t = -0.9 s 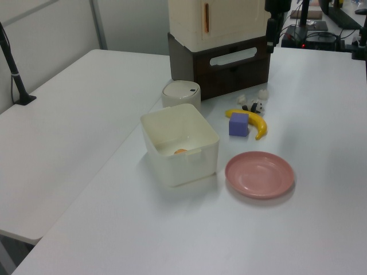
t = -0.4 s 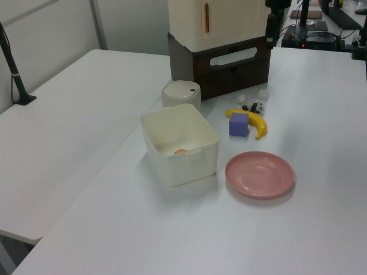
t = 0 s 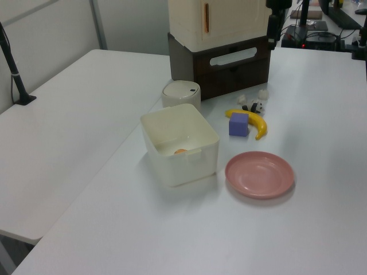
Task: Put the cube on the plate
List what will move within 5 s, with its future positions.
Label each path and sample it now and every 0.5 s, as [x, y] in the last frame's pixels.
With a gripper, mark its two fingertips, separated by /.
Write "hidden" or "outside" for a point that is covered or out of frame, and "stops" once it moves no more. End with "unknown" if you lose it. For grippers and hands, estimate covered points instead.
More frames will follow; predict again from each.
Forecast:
gripper: [276, 41]/[271, 50] [276, 41]/[271, 50] [276, 41]/[270, 49] [277, 41]/[271, 50] [277, 41]/[271, 50] [276, 42]/[271, 51] [259, 60]/[254, 69] [242, 98]/[238, 110] [237, 120]/[234, 133] [236, 125]/[233, 134] [235, 118]/[233, 126]

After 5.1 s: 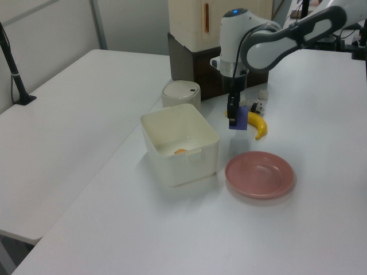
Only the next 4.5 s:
purple cube: [239, 117] [250, 133] [255, 160] [252, 162] [250, 170] stops
gripper: [235, 117]/[233, 125] [245, 130]/[244, 140] [254, 163]/[254, 176] [247, 157]/[244, 172] [244, 140]/[239, 158] [249, 79]/[239, 91] [257, 59]/[247, 69] [264, 59]/[255, 69] [272, 46]/[262, 55] [276, 41]/[265, 49]

